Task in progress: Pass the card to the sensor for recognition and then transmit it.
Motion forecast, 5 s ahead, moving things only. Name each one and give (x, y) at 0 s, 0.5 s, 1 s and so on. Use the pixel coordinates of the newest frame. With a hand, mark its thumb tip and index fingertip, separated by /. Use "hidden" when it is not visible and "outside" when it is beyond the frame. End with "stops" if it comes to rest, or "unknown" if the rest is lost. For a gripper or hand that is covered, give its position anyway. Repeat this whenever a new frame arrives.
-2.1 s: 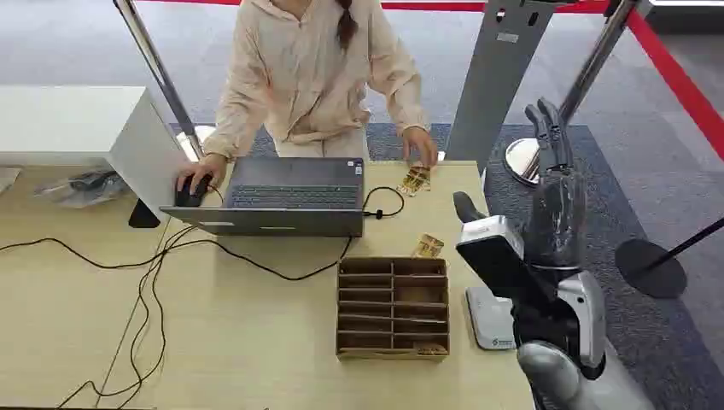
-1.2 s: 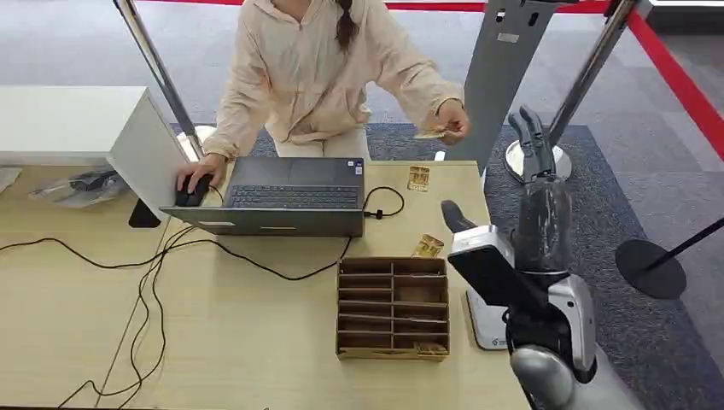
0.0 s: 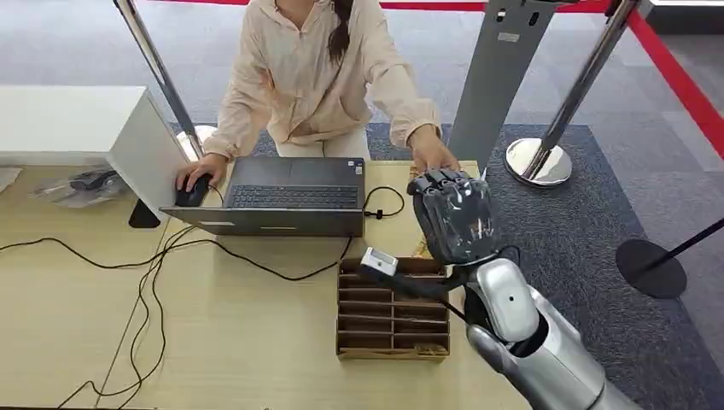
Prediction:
robot hand: (415, 188)/(412, 183) (416, 187)/(412, 182) (416, 187)/(412, 181) (440, 193)/(435, 189) (459, 233)/(455, 229) (455, 274)/(450, 269) (454, 289)/(450, 284) (461, 283)/(457, 279) (484, 264)/(480, 259) (494, 253)/(491, 248) (496, 253)/(493, 249)
human hand on the right: (417, 171)/(431, 176) (415, 168)/(420, 173) (412, 165)/(408, 171) (356, 122)/(354, 130) (345, 153)/(351, 160) (345, 153)/(351, 160) (345, 153)/(351, 160) (345, 153)/(351, 160) (345, 153)/(351, 160) (345, 153)/(351, 160) (345, 142)/(344, 150)

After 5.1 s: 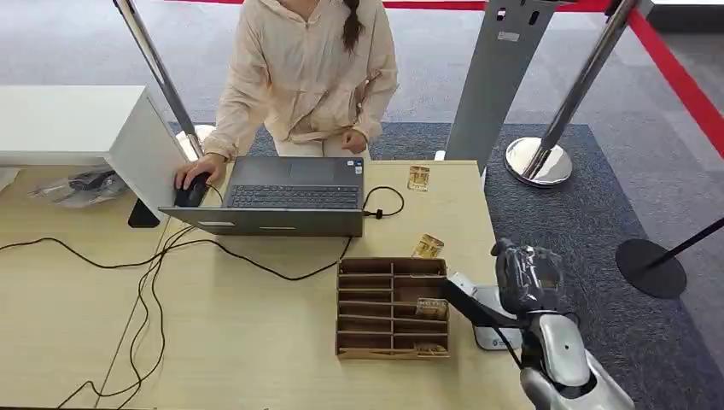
robot hand: (497, 254)/(493, 249) (485, 272)/(481, 267) (484, 277)/(480, 272) (483, 282)/(479, 278) (519, 224)/(515, 220) (540, 144)/(535, 139) (494, 114)/(488, 108) (440, 111)/(433, 106) (405, 139)/(411, 98) (404, 173)/(434, 82) (439, 199)/(478, 114)
human hand on the right: (345, 139)/(343, 147) (377, 110)/(376, 119) (376, 110)/(374, 119) (375, 111)/(373, 119) (378, 110)/(376, 118) (450, 112)/(455, 123) (464, 109)/(472, 120) (446, 120)/(457, 129) (420, 147)/(432, 155) (404, 159)/(415, 166) (374, 156)/(382, 163)

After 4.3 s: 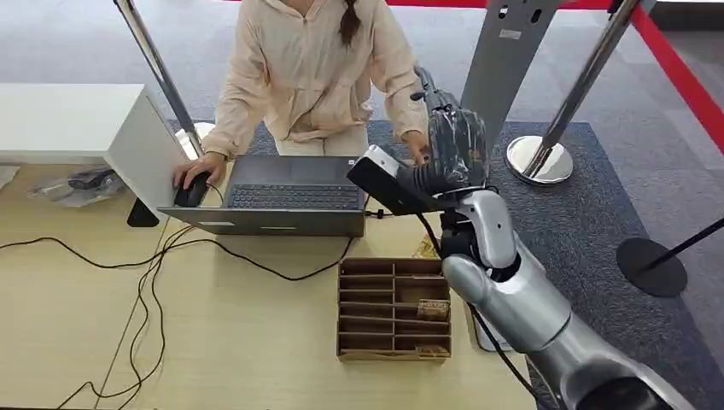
robot hand: (390, 162)/(416, 69) (425, 188)/(460, 101) (460, 215)/(504, 133) (462, 244)/(501, 166) (442, 275)/(468, 198) (423, 306)/(434, 230) (427, 309)/(433, 264) (439, 302)/(441, 292) (443, 299)/(442, 295) (433, 318)/(442, 273) (425, 330)/(447, 259)
human hand on the right: (416, 160)/(428, 168) (386, 157)/(395, 164) (356, 154)/(363, 161) (346, 151)/(351, 159) (348, 148)/(354, 158) (351, 146)/(357, 157) (346, 127)/(349, 135) (333, 120)/(335, 129) (323, 129)/(323, 138) (324, 134)/(324, 143) (325, 135)/(325, 144)

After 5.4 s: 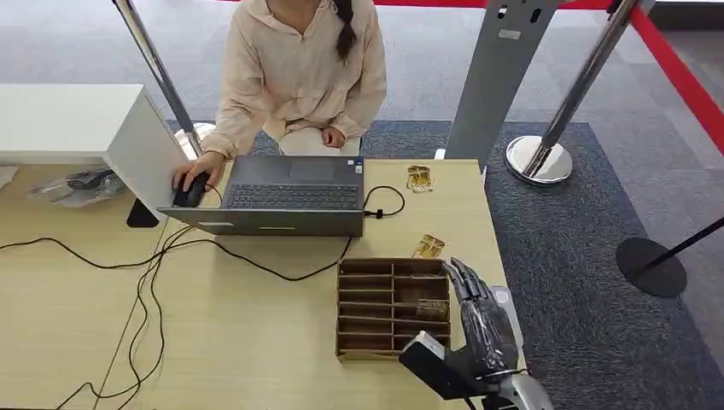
robot hand: (422, 334)/(443, 264) (416, 328)/(432, 263) (410, 316)/(419, 259) (403, 306)/(406, 256) (396, 299)/(396, 254) (391, 295)/(389, 255) (389, 296)/(387, 257) (387, 296)/(385, 257) (387, 295)/(385, 256) stops

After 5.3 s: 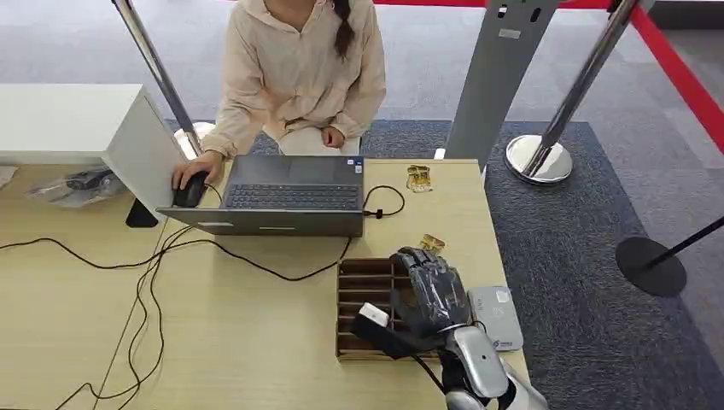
robot hand: (395, 293)/(393, 258) (372, 283)/(366, 250) (368, 280)/(364, 246) (394, 274)/(393, 234) (418, 265)/(432, 226) (425, 264)/(433, 227) (432, 263)/(434, 228) (432, 259)/(432, 240) (423, 270)/(424, 233) (416, 275)/(417, 215) (415, 270)/(414, 206)
human hand on the right: (325, 135)/(325, 144) (325, 135)/(325, 144) (325, 135)/(325, 144) (325, 135)/(325, 144) (325, 135)/(325, 144) (325, 135)/(325, 144) (325, 135)/(325, 144) (325, 132)/(324, 141) (364, 134)/(365, 142) (356, 133)/(358, 140) (310, 131)/(309, 137)

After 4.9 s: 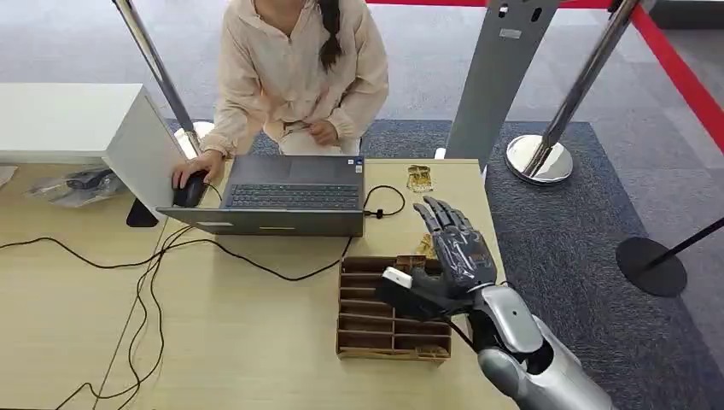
gold printed card: (428, 247) (428, 247) (428, 247) hidden hidden hidden hidden hidden hidden hidden (403, 221)
robot hand: (415, 271)/(415, 205) (413, 269)/(411, 212) (407, 268)/(404, 223) (402, 270)/(399, 230) (402, 272)/(397, 234) (401, 272)/(397, 234) (402, 265)/(400, 242) (404, 259)/(403, 249) (403, 257)/(403, 248) (402, 242)/(401, 233) (400, 222)/(399, 212)

